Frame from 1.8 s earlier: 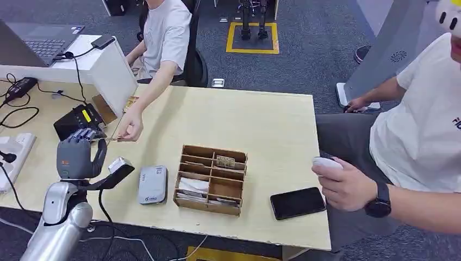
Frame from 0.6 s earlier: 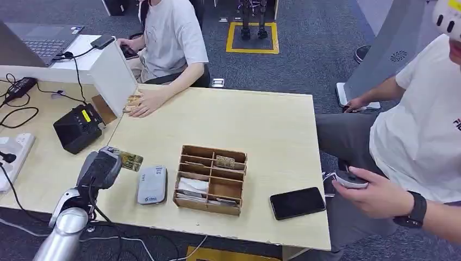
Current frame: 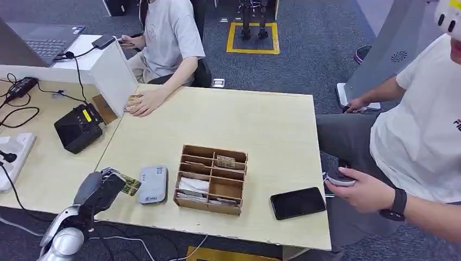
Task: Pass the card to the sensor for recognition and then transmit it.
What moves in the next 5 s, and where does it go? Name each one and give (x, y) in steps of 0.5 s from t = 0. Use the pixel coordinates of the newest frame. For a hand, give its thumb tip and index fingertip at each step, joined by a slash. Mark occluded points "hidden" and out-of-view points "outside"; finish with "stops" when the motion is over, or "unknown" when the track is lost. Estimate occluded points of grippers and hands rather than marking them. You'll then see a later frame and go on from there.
yellow patterned card: (125, 183) (133, 187) (137, 187) (135, 185) (134, 188) (133, 190) (133, 191) (120, 178) (95, 133) (85, 107) (88, 95)
white VR controller: (346, 183) (343, 183) (337, 185) (333, 193) (332, 196) (331, 198) (338, 193) (353, 182) (329, 144) (320, 127) (326, 125)
dark smartphone: (125, 43) (126, 43) (124, 40) (119, 40) (114, 36) (110, 32) (109, 32) (109, 32) hidden hidden hidden
robot hand: (119, 180)/(115, 172) (125, 185)/(120, 176) (129, 185)/(124, 177) (128, 183)/(123, 177) (126, 186)/(121, 178) (125, 187)/(120, 179) (125, 187)/(119, 180) (113, 179)/(106, 174) (86, 132)/(81, 128) (74, 105)/(70, 100) (76, 97)/(71, 89)
left hand of card giver (image left): (122, 37)/(117, 41) (121, 43)/(118, 45) (121, 43)/(117, 43) (120, 40)/(115, 40) (115, 34)/(105, 36) (112, 30)/(100, 31) (110, 31)/(99, 32) (110, 30)/(99, 31) outside outside outside
right hand of card giver (image right): (130, 102)/(125, 109) (130, 102)/(125, 109) (138, 71)/(136, 76) (120, 40)/(117, 43) (117, 36)/(113, 39) (117, 33)/(111, 36) (116, 34)/(111, 37) (116, 35)/(111, 37) (130, 56)/(126, 60) (118, 72)/(116, 78) (98, 82)/(97, 90)
operator's right hand (image right, with watch): (339, 169)/(325, 181) (333, 170)/(321, 184) (328, 174)/(316, 187) (324, 181)/(313, 195) (323, 185)/(313, 198) (323, 187)/(313, 200) (329, 183)/(316, 195) (348, 169)/(326, 184) (329, 132)/(308, 136) (321, 116)/(300, 115) (327, 114)/(306, 112)

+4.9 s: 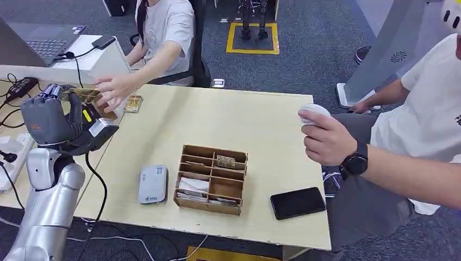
yellow patterned card: (84, 95) (101, 97) (117, 99) (134, 100) stops
white VR controller: (319, 125) (356, 126) (392, 128) (429, 130) (413, 125) (399, 123) (398, 128) (401, 128) (399, 128) (390, 130) (383, 131)
dark smartphone: hidden hidden hidden (102, 32) (107, 29) (109, 26) (112, 27) (111, 25) (108, 26) stops
robot hand: (73, 93)/(68, 87) (91, 114)/(79, 94) (110, 135)/(90, 100) (128, 156)/(101, 107) (147, 176)/(147, 137) (163, 190)/(187, 161) (161, 194)/(191, 167) (158, 201)/(187, 173) (157, 206)/(187, 178) (163, 213)/(193, 185) (168, 215)/(197, 185)
left hand of card giver (image left): outside outside outside (103, 30)/(96, 30) (107, 26)/(98, 26) (109, 23)/(100, 23) (109, 23)/(100, 24) (109, 21)/(100, 20) stops
right hand of card giver (image right): (95, 81)/(94, 89) (108, 86)/(106, 93) (120, 91)/(118, 97) (133, 96)/(130, 101) (127, 56)/(118, 62) (121, 26)/(107, 31) (119, 25)/(105, 30) (115, 27)/(106, 31) (110, 28)/(102, 32) stops
operator's right hand (image right, with watch): (321, 114)/(299, 112) (354, 114)/(334, 112) (388, 114)/(370, 111) (421, 114)/(406, 110) (407, 114)/(392, 112) (394, 115)/(380, 115) (394, 119)/(380, 122) (398, 119)/(385, 122) (395, 120)/(383, 122) (388, 122)/(374, 124) (381, 122)/(367, 125)

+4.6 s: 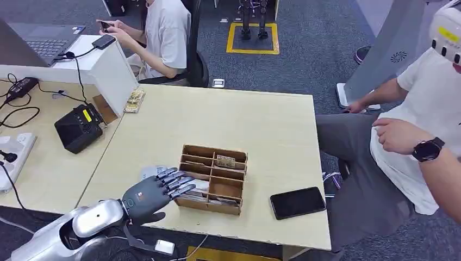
white VR controller: (388, 130) (382, 131) (380, 131) (380, 132) (382, 132) (383, 130) (382, 128) (381, 126) (378, 126) stops
robot hand: (164, 214)/(194, 186) (169, 215)/(197, 185) (173, 215)/(200, 185) (173, 214)/(199, 183) (173, 214)/(198, 182) (173, 215)/(198, 182) (175, 216)/(200, 182) (178, 216)/(202, 182) (180, 216)/(204, 182) (181, 213)/(202, 179) (181, 210)/(201, 175)
operator's right hand (image right, with watch): (386, 122)/(372, 124) (380, 122)/(366, 125) (377, 121)/(363, 125) (377, 122)/(362, 127) (378, 121)/(365, 125) (379, 121)/(366, 124) (379, 119)/(366, 122) (378, 118)/(365, 120) (375, 118)/(361, 121) stops

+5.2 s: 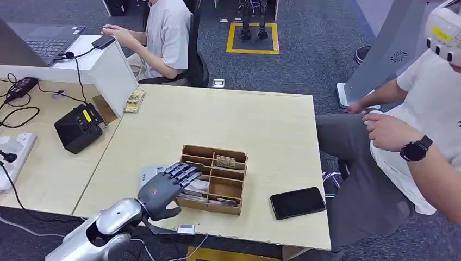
beige printed card: (192, 193) (192, 193) (192, 193) (192, 194) (192, 195) (185, 193) (92, 81) (30, 17) (72, 75) (84, 85) (92, 92)
white VR controller: (379, 124) (379, 123) (379, 125) (383, 124) (396, 118) hidden (442, 94) (362, 132) (360, 135) (370, 151) (406, 219)
dark smartphone: (109, 28) (109, 27) (109, 27) (108, 26) (107, 27) (105, 27) (105, 25) (106, 32) hidden (99, 30) (102, 25)
robot hand: (181, 209)/(201, 174) (183, 211)/(203, 175) (184, 211)/(204, 174) (184, 209)/(203, 177) (187, 199)/(194, 189) (179, 188)/(183, 183) (82, 74)/(88, 65) (13, 13)/(17, 2) (70, 73)/(69, 63) (80, 85)/(79, 73) (84, 89)/(81, 67)
left hand of card giver (image left): (108, 25)/(102, 27) (108, 22)/(102, 24) (109, 22)/(98, 22) (109, 22)/(97, 20) (108, 23)/(97, 22) (107, 23)/(97, 22) (107, 22)/(95, 21) (108, 31)/(97, 32) (118, 44)/(114, 43) (102, 28)/(91, 29) (105, 21)/(92, 19)
right hand of card giver (image right): (108, 26)/(102, 30) (108, 27)/(101, 31) (106, 30)/(100, 33) (106, 30)/(99, 33) (109, 30)/(99, 33) (113, 25)/(97, 30) (116, 24)/(98, 28) (118, 39)/(116, 43) (118, 53)/(115, 62) (96, 81)/(89, 92) (104, 87)/(101, 92)
operator's right hand (image right, with watch): (376, 115)/(362, 118) (376, 115)/(363, 118) (377, 117)/(364, 121) (381, 117)/(367, 119) (393, 108)/(379, 111) outside (447, 80)/(428, 89) (367, 120)/(345, 131) (365, 123)/(341, 133) (371, 138)/(350, 147) (390, 203)/(385, 224)

